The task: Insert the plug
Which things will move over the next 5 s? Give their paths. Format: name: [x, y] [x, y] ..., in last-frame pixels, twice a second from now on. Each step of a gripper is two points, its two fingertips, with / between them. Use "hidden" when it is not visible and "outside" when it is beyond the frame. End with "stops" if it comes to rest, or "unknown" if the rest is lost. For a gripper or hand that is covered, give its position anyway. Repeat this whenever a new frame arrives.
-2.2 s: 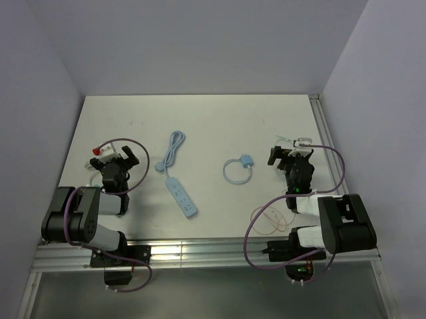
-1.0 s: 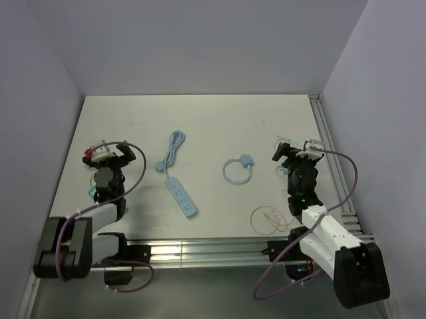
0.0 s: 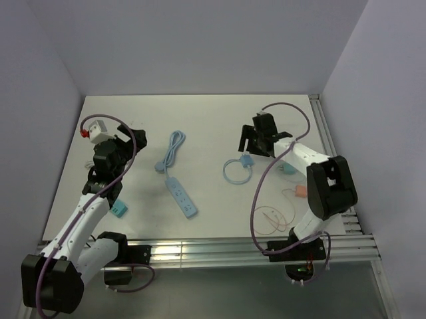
light blue charger plug with cable: [247, 161] [247, 161] [246, 161] [239, 162] [225, 165] [216, 167] [215, 166] [214, 160] [213, 153] [211, 149] [210, 150]
robot's left gripper: [126, 143]/[142, 131] [143, 142]/[158, 134] [156, 141]/[169, 136] [180, 141]/[189, 139] [198, 151]/[204, 151] [211, 162]/[216, 162] [216, 165]/[218, 165] [214, 154]/[217, 153] [211, 152]/[213, 150] [208, 147]/[209, 146] [209, 148]/[209, 147]
robot's right gripper: [241, 149]/[257, 152] [242, 158]/[255, 160] [240, 162]/[250, 162] [235, 161]/[245, 160] [216, 164]/[224, 157] [210, 171]/[218, 162] [211, 171]/[220, 162] [213, 168]/[229, 161] [207, 170]/[212, 169] [209, 167]/[214, 167] [209, 161]/[213, 161]

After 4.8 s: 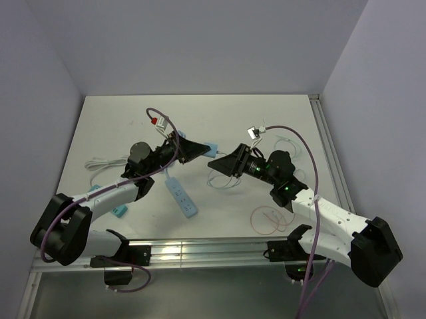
light blue charger plug with cable: [210, 150] [210, 150] [210, 149] [209, 148] [208, 147] [207, 146] [206, 145] [204, 135] [191, 141] hidden hidden
robot's left gripper: [208, 148]/[209, 147] [209, 148]/[209, 147] [208, 148]/[209, 147] [208, 148]/[209, 147] [206, 147]/[207, 145] [205, 146]/[206, 144] [205, 146]/[206, 145] [184, 148]/[194, 143] [156, 165]/[168, 157] [148, 187]/[156, 178] [144, 191]/[152, 181]
robot's right gripper: [209, 162]/[212, 162] [209, 160]/[213, 160] [209, 159]/[212, 159] [209, 156]/[213, 155] [208, 150]/[212, 150] [207, 147]/[210, 146] [209, 146]/[210, 146] [206, 136]/[210, 134] [189, 141]/[194, 138] [181, 174]/[186, 170] [178, 187]/[183, 182]

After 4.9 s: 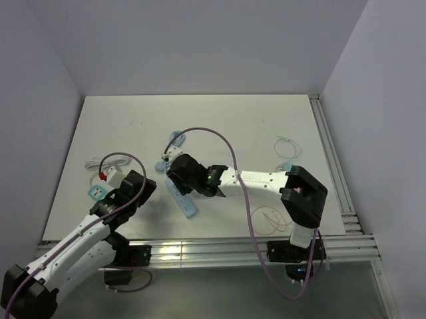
robot's left gripper: [145, 191]/[153, 182] [143, 191]/[150, 181] [143, 192]/[150, 182] [142, 191]/[150, 182] [142, 191]/[149, 181] [141, 191]/[149, 181] [133, 195]/[143, 181] [133, 193]/[143, 180] [143, 186]/[155, 176] [147, 183]/[159, 175] [148, 182]/[159, 174]
robot's right gripper: [177, 186]/[182, 181] [175, 190]/[181, 186] [176, 191]/[181, 187] [174, 192]/[180, 188] [174, 194]/[179, 190] [174, 193]/[180, 190] [170, 198]/[184, 187] [183, 178]/[198, 170] [272, 148]/[284, 156] [292, 160]/[299, 169] [288, 161]/[294, 170]

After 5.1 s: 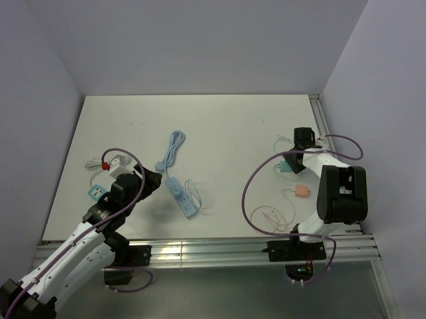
teal charger plug with cable: [286, 167] [285, 167] [282, 167] hidden [217, 163] [198, 172] [191, 176] [189, 177] [190, 180] [192, 182] [193, 184]
robot's left gripper: [148, 182]/[160, 174] [149, 182]/[161, 174] [152, 181]/[163, 174] [173, 178]/[180, 175] [182, 175]/[186, 174] [184, 177]/[190, 177] [185, 177]/[191, 177] [186, 178]/[188, 178] [188, 183]/[190, 184] [191, 184]/[192, 186] [192, 188]/[193, 189]
robot's right gripper: [287, 160]/[293, 168] [284, 162]/[292, 173] [275, 156]/[282, 162] [248, 137]/[257, 140] [214, 158]/[220, 161] [194, 164]/[201, 166] [186, 169]/[193, 171] [183, 173]/[193, 174] [189, 183]/[195, 178] [193, 192]/[198, 188] [195, 192]/[200, 187]

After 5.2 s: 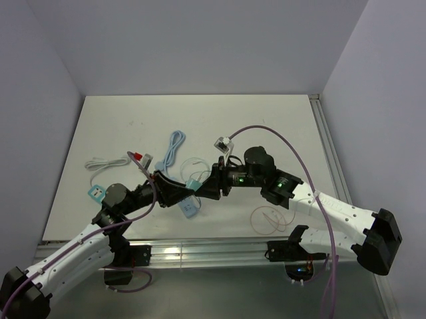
teal charger plug with cable: [193, 185] [191, 183] [185, 176] [183, 174] [184, 175] [190, 177] hidden hidden hidden hidden hidden
robot's left gripper: [193, 188]/[194, 190] [190, 186]/[192, 187] [183, 176]/[186, 179] [181, 173]/[184, 176] [183, 174]/[186, 177] [181, 173]/[186, 177] [145, 173]/[154, 167] [147, 176]/[155, 170] [151, 167]/[158, 162] [159, 164]/[165, 160] [160, 166]/[165, 163]
robot's right gripper: [195, 192]/[200, 186] [197, 184]/[204, 180] [187, 166]/[197, 168] [183, 170]/[197, 172] [178, 170]/[191, 171] [180, 170]/[189, 170] [184, 182]/[194, 178] [175, 203]/[184, 196] [176, 200]/[185, 193] [177, 195]/[187, 189] [177, 196]/[186, 190]

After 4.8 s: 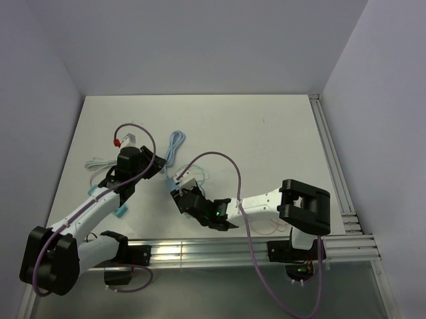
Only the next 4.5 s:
robot's left gripper: [160, 164]/[165, 160] [160, 167]/[165, 163] [160, 167]/[164, 164] [159, 168]/[164, 165] [159, 169]/[163, 165] [159, 170]/[163, 167] [158, 169]/[163, 166] [157, 170]/[162, 166] stops
robot's right gripper: [177, 196]/[186, 190] [176, 197]/[186, 191] [176, 199]/[186, 194] [177, 201]/[187, 196] [176, 201]/[186, 196] [173, 201]/[183, 196] [172, 199]/[182, 194] [175, 212]/[187, 202] [199, 178]/[210, 172] [274, 152]/[284, 160]

